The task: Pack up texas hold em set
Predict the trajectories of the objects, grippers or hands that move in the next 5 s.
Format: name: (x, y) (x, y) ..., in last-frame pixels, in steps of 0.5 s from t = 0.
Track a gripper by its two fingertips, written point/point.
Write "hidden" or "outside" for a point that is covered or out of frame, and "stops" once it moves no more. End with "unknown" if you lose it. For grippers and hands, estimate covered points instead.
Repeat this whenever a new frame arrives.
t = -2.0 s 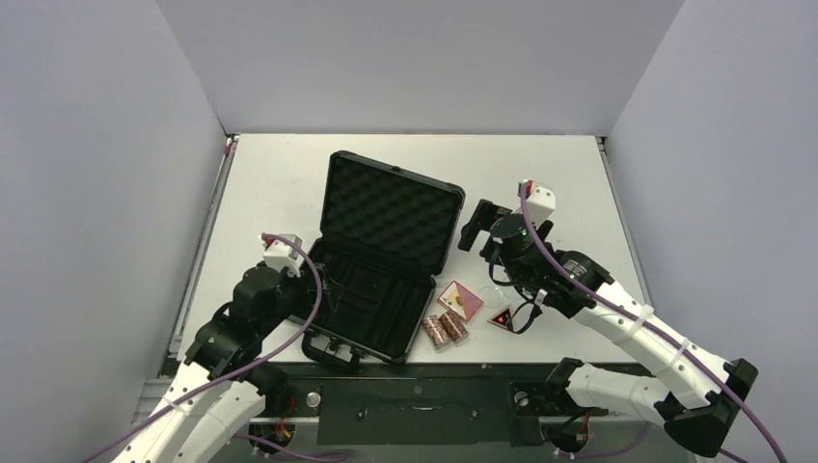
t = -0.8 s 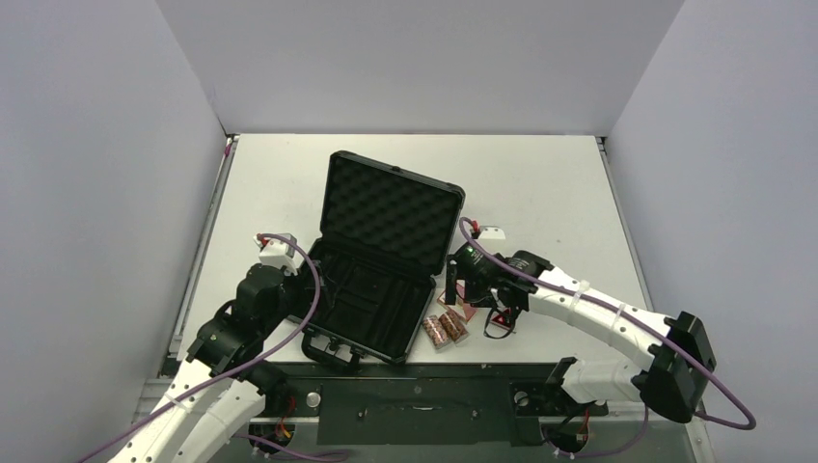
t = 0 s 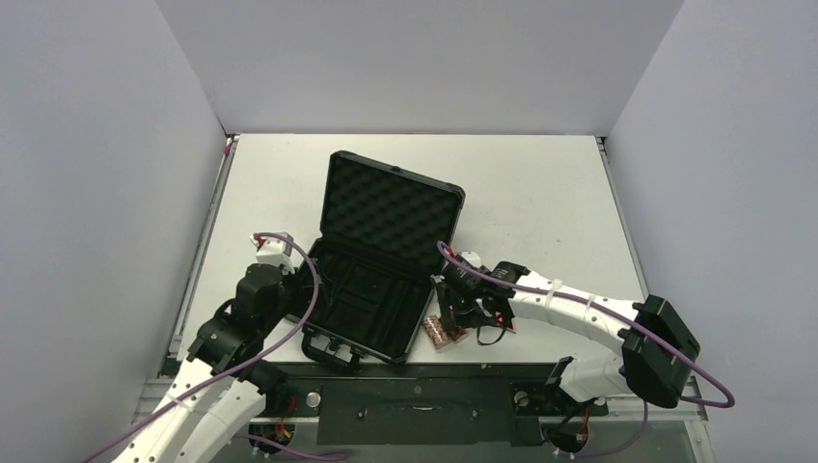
red-brown poker chip stack: (454, 326) (454, 326) (454, 327) (456, 329) (465, 335) (465, 334) (463, 332) (462, 331) hidden hidden (416, 291)
robot's right gripper: (445, 330)/(467, 328) (446, 331)/(463, 328) (447, 333)/(461, 330) (448, 334)/(461, 332) (454, 342)/(474, 341) (455, 336)/(478, 332) (458, 343)/(472, 337) (461, 344)/(471, 338) (452, 319)/(463, 314) (428, 292)/(441, 288) (407, 293)/(420, 291)

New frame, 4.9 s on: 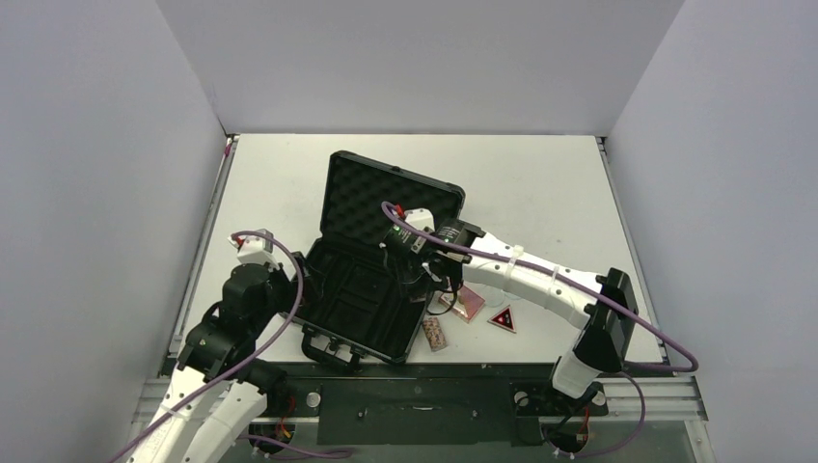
red-brown poker chip stack: (417, 290) (408, 293) (402, 293) (396, 294) (397, 295) (404, 298) (407, 300) stops
robot's left gripper: (286, 283)/(321, 275) (282, 283)/(317, 275) (287, 285)/(322, 276) (286, 285)/(321, 275) (288, 285)/(322, 275) (287, 285)/(321, 275) (287, 285)/(321, 275) (286, 285)/(320, 275) (281, 284)/(316, 275) (270, 282)/(306, 274) (274, 282)/(311, 274)
robot's right gripper: (408, 293)/(421, 291) (400, 293)/(413, 292) (397, 288)/(410, 288) (386, 290)/(399, 292) (389, 293)/(402, 297) (396, 296)/(408, 300) (400, 297)/(411, 302) (396, 294)/(418, 304) (387, 279)/(410, 285) (394, 269)/(426, 271) (448, 275)/(480, 278)

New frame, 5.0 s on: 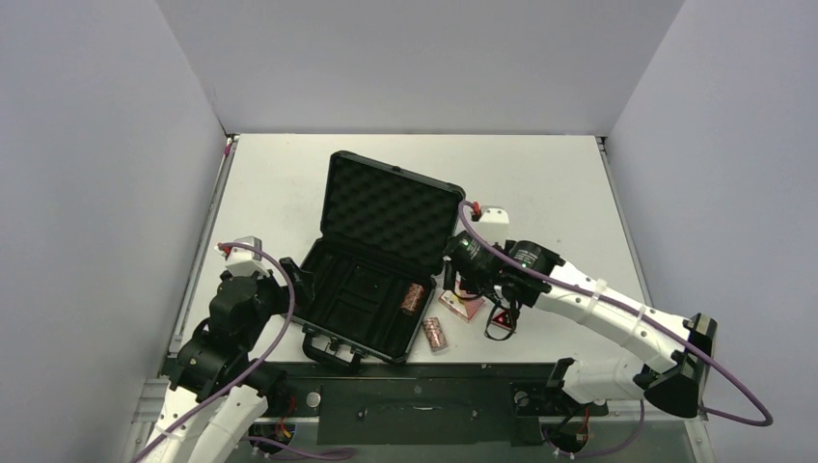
robot's right gripper: (452, 278)/(484, 281) (447, 291)/(474, 284) (449, 301)/(480, 286) (454, 310)/(483, 291) (448, 312)/(468, 283) (451, 326)/(466, 297) (443, 315)/(461, 291) (444, 308)/(463, 286) (449, 314)/(467, 293) stops

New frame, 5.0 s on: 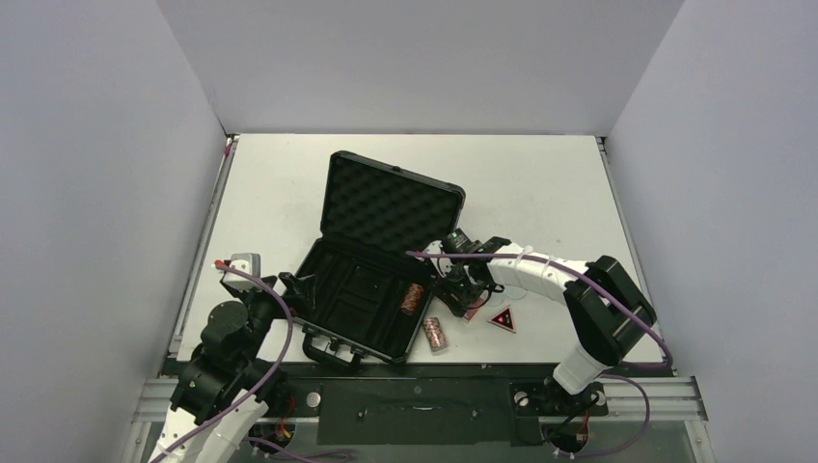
red playing card deck: (463, 301) (469, 295) (469, 284) (453, 260) (432, 233) (396, 243) (372, 255) (364, 262) (356, 268) (357, 273) (361, 276)
robot's right gripper: (455, 313)/(468, 297) (458, 305)/(473, 290) (462, 291)/(480, 278) (451, 269)/(471, 256) (425, 250)/(444, 232) (392, 257)/(405, 237) (365, 269)/(373, 248) (357, 276)/(364, 255) (351, 281)/(358, 261) (354, 285)/(361, 265) (357, 288)/(364, 268)

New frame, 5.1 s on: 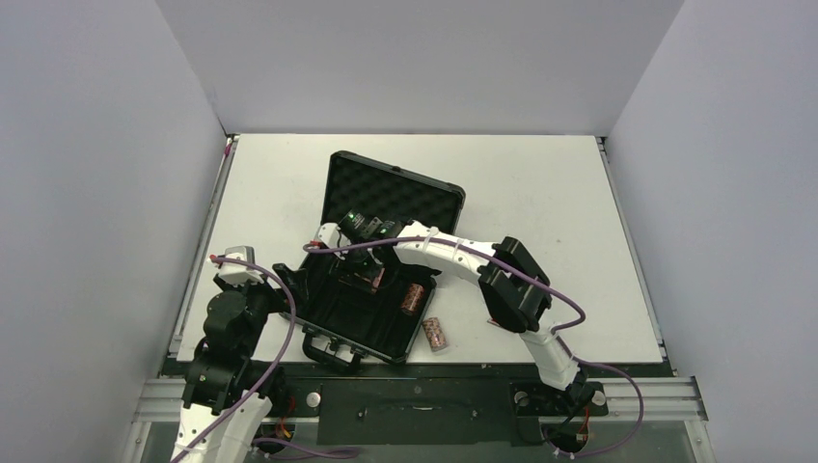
red-white poker chip stack: (435, 334) (435, 334) (435, 334) (436, 334) (447, 330) (457, 327) (468, 325) (477, 322) stops
robot's right gripper: (357, 288)/(365, 268) (361, 291)/(369, 272) (362, 292)/(371, 273) (364, 291)/(373, 272) (369, 291)/(379, 273) (371, 296)/(386, 271) (374, 290)/(392, 264) (363, 267)/(387, 242) (372, 246)/(401, 222) (427, 259)/(462, 243) (494, 258)/(529, 268)

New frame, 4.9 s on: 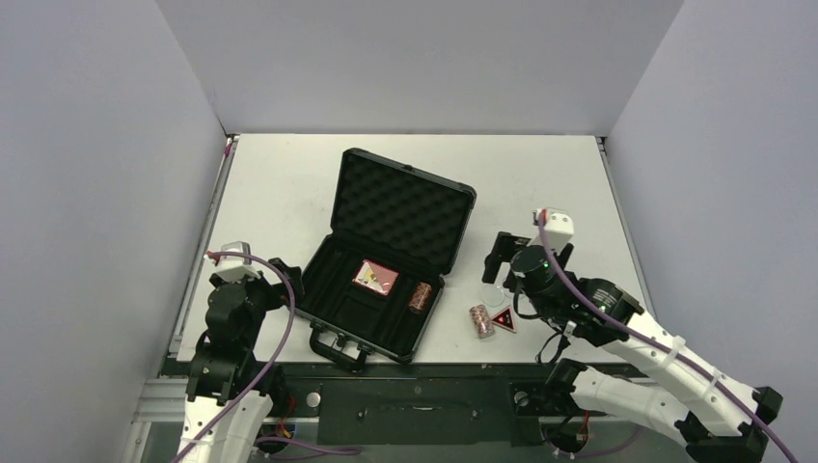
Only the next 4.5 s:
robot's right gripper: (486, 260)/(522, 267) (509, 259)/(539, 278) (508, 273)/(534, 296) (502, 279)/(527, 301) (500, 278)/(523, 297) stops

